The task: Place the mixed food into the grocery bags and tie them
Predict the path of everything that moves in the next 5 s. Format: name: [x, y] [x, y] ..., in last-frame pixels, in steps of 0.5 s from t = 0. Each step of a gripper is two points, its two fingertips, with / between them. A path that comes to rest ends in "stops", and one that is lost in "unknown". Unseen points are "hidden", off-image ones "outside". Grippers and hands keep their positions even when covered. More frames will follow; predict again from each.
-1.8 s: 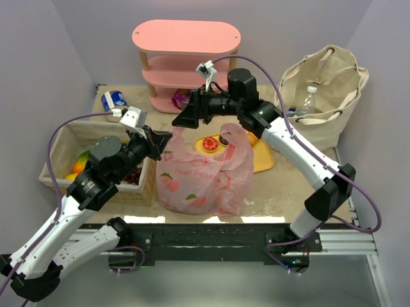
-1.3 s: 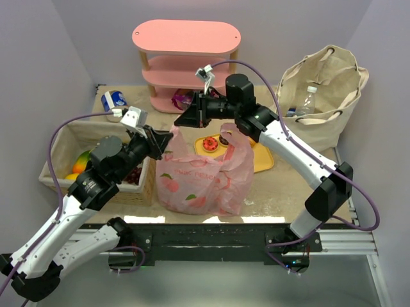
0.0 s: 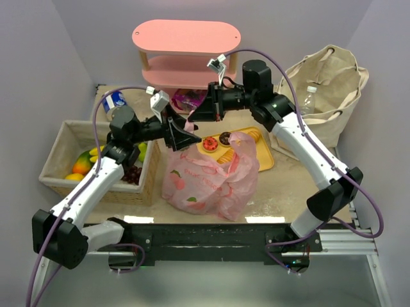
pink peach-print plastic bag: [211, 178] [209, 179] [203, 177] [203, 178] [203, 178] [204, 178] [202, 175] [204, 173] [206, 175] [206, 179] [206, 179]
robot's left gripper: [198, 127]/[201, 138] [201, 139]/[201, 142] [183, 132]/[183, 132] [178, 130]/[178, 130] [177, 130]/[177, 130] [177, 131]/[177, 131] [166, 134]/[166, 134] [163, 142]/[163, 142] [198, 142]/[198, 142] [200, 145]/[203, 150] [188, 145]/[196, 156]
robot's right gripper: [189, 118]/[189, 118] [187, 118]/[188, 118] [202, 102]/[213, 93] [216, 124]/[228, 104] [217, 148]/[231, 126] [224, 149]/[232, 137] [239, 130]/[240, 130] [253, 137]/[253, 137] [218, 130]/[218, 130] [202, 146]/[202, 146] [204, 146]/[204, 146]

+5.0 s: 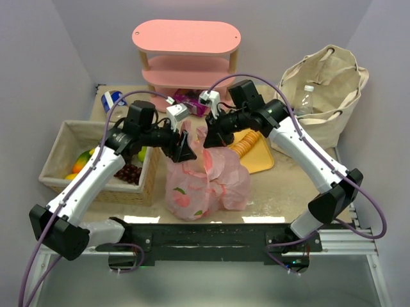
clear water bottle: [304, 107] [304, 106] [303, 106] [299, 108] [299, 113] stops
robot's left gripper: [188, 146]/[197, 156] [199, 144]/[200, 145] [196, 144]/[196, 144] [194, 137]/[194, 137] [192, 137]/[192, 137] [190, 134]/[190, 134] [191, 134]/[191, 134] [194, 139]/[194, 139] [198, 147]/[198, 147] [195, 147]/[201, 159] [177, 134]/[190, 155]
robot's right gripper: [204, 146]/[204, 146] [200, 152]/[205, 143] [212, 147]/[227, 133] [223, 139]/[241, 121] [220, 141]/[239, 130] [213, 150]/[229, 133] [213, 150]/[230, 132] [210, 147]/[217, 136] [213, 145]/[213, 144] [208, 161]/[208, 161] [207, 159]/[207, 159]

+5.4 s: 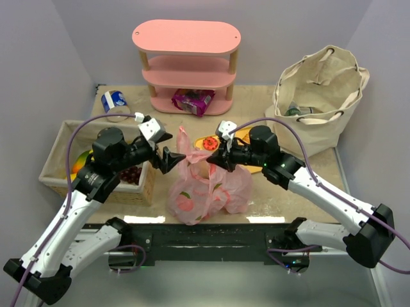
robot's left gripper: [173, 136]/[186, 155] [186, 143]/[195, 160] [173, 135]/[189, 151] [186, 141]/[197, 157] [195, 145]/[204, 161] [204, 159]/[204, 159] [205, 163]/[205, 163] [206, 166]/[206, 166] [206, 168]/[206, 168] [202, 155]/[205, 166] [200, 151]/[203, 158]
robot's right gripper: [207, 159]/[207, 159] [206, 156]/[206, 156] [206, 157]/[206, 157] [205, 158]/[205, 158] [204, 159]/[204, 159] [204, 160]/[205, 158] [200, 159]/[208, 141] [191, 149]/[194, 136] [190, 147]/[190, 144] [199, 137]/[199, 137] [206, 138]/[206, 138]

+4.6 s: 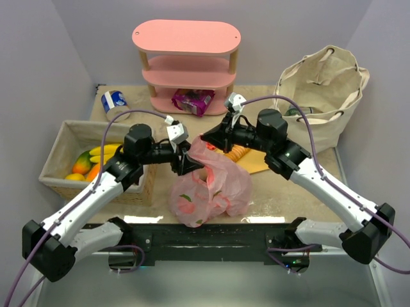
pink peach-print plastic bag: [210, 185] [209, 184] [209, 186] [209, 189] [210, 193] stops
robot's left gripper: [200, 152]/[204, 165] [201, 152]/[203, 157] [204, 155]/[204, 155] [203, 159]/[203, 159] [199, 162]/[201, 167] [203, 163]/[206, 172] [207, 164]/[208, 166] [208, 166]/[208, 166] [211, 170]/[211, 170] [210, 169]/[210, 169] [208, 168]/[208, 168]
robot's right gripper: [201, 136]/[201, 136] [207, 137]/[207, 137] [208, 153]/[208, 153] [198, 172]/[198, 172] [203, 174]/[203, 174] [205, 175]/[205, 175] [207, 177]/[207, 177] [208, 185]/[215, 173] [207, 172]/[219, 157] [209, 175]/[212, 171] [209, 170]/[210, 168]

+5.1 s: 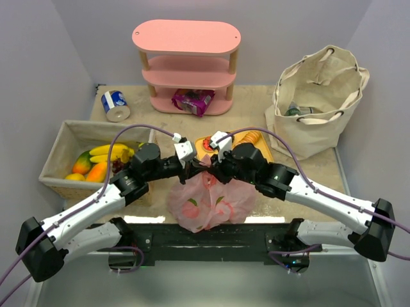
pink peach-print plastic bag: [211, 195] [211, 191] [210, 184] [210, 186] [211, 187] [211, 186] [211, 186] [210, 184] [211, 185] [210, 186] [209, 187]
robot's left gripper: [208, 167]/[208, 167] [209, 161]/[209, 161] [212, 151]/[212, 151] [212, 155]/[212, 155] [213, 158]/[213, 158] [211, 156]/[211, 156] [212, 160]/[212, 160] [213, 159]/[213, 159] [214, 159]/[214, 159] [216, 165]/[216, 165] [210, 166]/[210, 166]
robot's right gripper: [209, 169]/[211, 167] [214, 159]/[214, 159] [220, 147]/[221, 147] [220, 152]/[223, 151] [219, 156]/[225, 153] [219, 164]/[236, 152] [213, 164]/[228, 151] [225, 152]/[228, 150] [223, 157]/[226, 154] [211, 159]/[224, 148] [205, 161]/[218, 148]

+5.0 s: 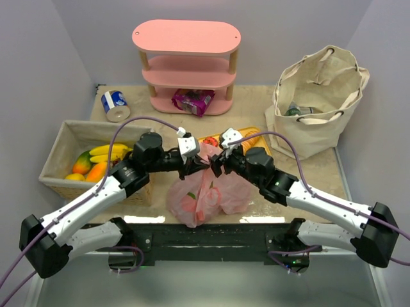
robot's left gripper: [209, 164]/[209, 164] [197, 150]/[197, 150] [200, 159]/[200, 159] [202, 161]/[202, 161] [205, 165]/[205, 165] [207, 168]/[207, 168] [208, 168]/[211, 179] [189, 152]/[198, 169] [202, 159]/[206, 171] [208, 162]/[210, 171] [210, 163]/[211, 170]
robot's right gripper: [204, 161]/[217, 147] [218, 165]/[234, 153] [203, 159]/[213, 164] [200, 155]/[207, 165] [201, 154]/[208, 163] [198, 155]/[203, 162] [201, 159]/[201, 159] [207, 164]/[207, 164] stops

